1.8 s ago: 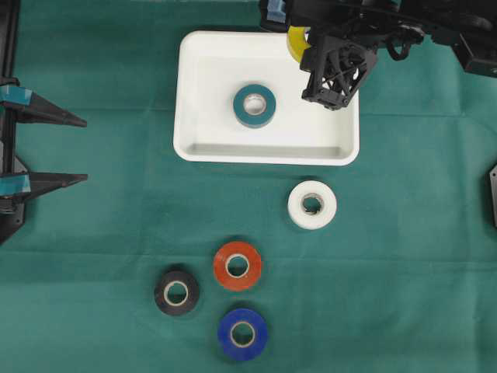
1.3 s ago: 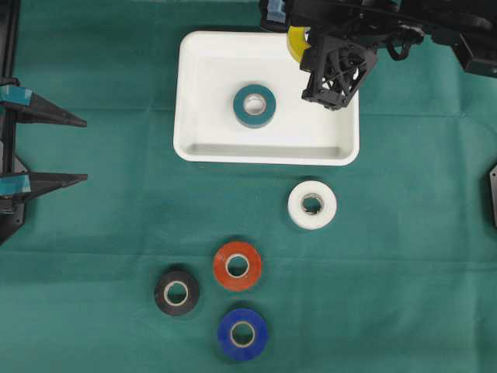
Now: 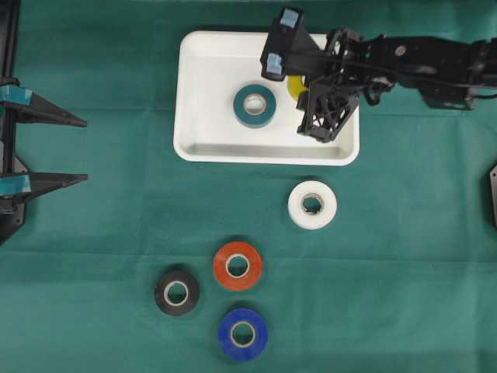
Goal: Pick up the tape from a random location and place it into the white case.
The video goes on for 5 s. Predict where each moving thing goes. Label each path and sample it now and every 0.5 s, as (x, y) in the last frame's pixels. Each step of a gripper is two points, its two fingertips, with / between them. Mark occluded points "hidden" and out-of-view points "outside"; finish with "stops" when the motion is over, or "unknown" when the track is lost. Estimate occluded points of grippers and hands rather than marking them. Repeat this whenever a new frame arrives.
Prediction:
yellow tape roll: (311, 83) (308, 95) stops
robot's right gripper: (297, 105)/(304, 88) (293, 116)/(300, 100) (290, 124)/(306, 92) (293, 121)/(313, 81) (305, 81)/(330, 34) (315, 63)/(342, 13) (295, 109)/(315, 55) (285, 143)/(301, 87) (327, 155)/(339, 94) (389, 184)/(391, 128) (402, 208)/(399, 158)

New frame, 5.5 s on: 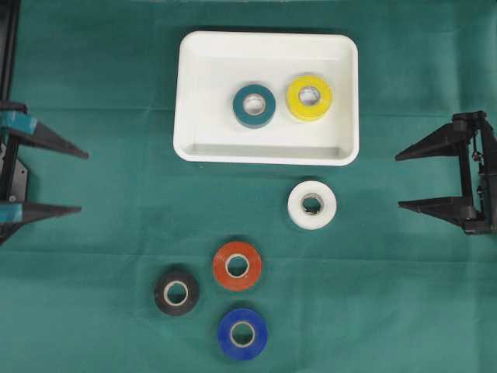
robot's left gripper: (87, 153)/(77, 211) (86, 180)/(68, 239) (131, 188)/(115, 247) (199, 203)/(185, 262) (257, 217)/(244, 275) (243, 219)/(233, 275) (237, 220)/(227, 274) (237, 220)/(227, 274) (240, 220)/(230, 274) (243, 221)/(235, 271) (248, 227)/(240, 273)

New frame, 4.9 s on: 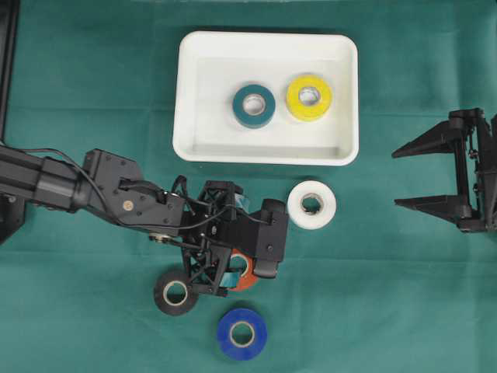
red tape roll: (237, 266) (237, 266) (235, 264) (235, 264) (230, 262) (221, 259) (205, 252) (193, 249) (193, 248) (197, 237) (212, 167)
robot's left gripper: (248, 227)/(240, 275) (246, 225)/(239, 271) (243, 242)/(240, 256) (242, 244)/(240, 255) (239, 243)/(237, 254) (235, 237)/(233, 250) (213, 223)/(211, 238) (203, 218)/(200, 234) (203, 218)/(200, 234) (205, 208)/(202, 223) (216, 141)/(216, 155)

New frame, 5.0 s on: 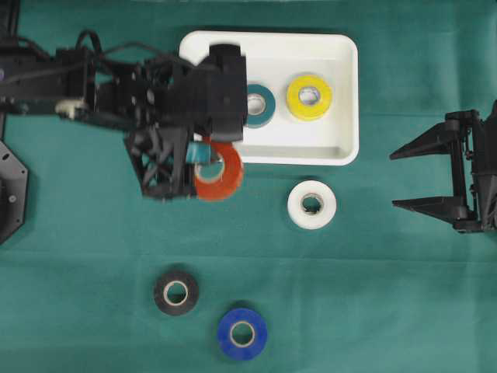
red tape roll: (212, 169) (205, 97) (200, 78) (197, 67) (197, 69) (207, 90) (209, 95) (211, 99) stops
robot's left gripper: (217, 144)/(217, 158) (205, 71)/(207, 84) (196, 42)/(199, 55) (198, 42)/(201, 55) (197, 43)/(200, 56) (206, 67)/(209, 79) (207, 76)/(211, 86) (208, 78)/(211, 88) (204, 64)/(217, 102) (202, 62)/(217, 105) (198, 48)/(213, 94)

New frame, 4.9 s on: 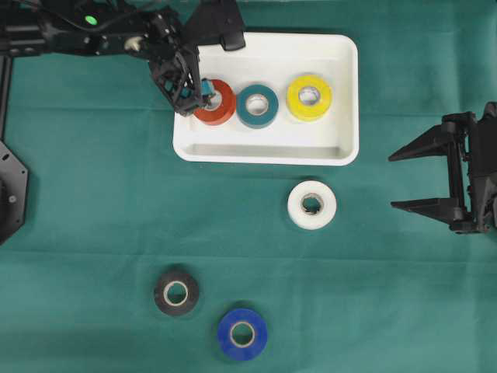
robot's left gripper: (198, 55)/(213, 100) (194, 31)/(207, 81) (188, 14)/(203, 68) (195, 71)/(199, 128) (206, 152)/(194, 212) (200, 150)/(188, 211) (173, 135)/(162, 202) (137, 123)/(128, 193) (121, 119)/(113, 190) (118, 118)/(112, 189) (95, 124)/(89, 192)
robot's right gripper: (395, 207)/(393, 158) (395, 207)/(393, 158) (395, 207)/(393, 158) (395, 207)/(393, 158) (394, 206)/(392, 157) (392, 205)/(390, 155) (386, 195)/(386, 143) (385, 190)/(383, 135) (406, 180)/(402, 119) (410, 181)/(405, 118) (424, 182)/(419, 119)

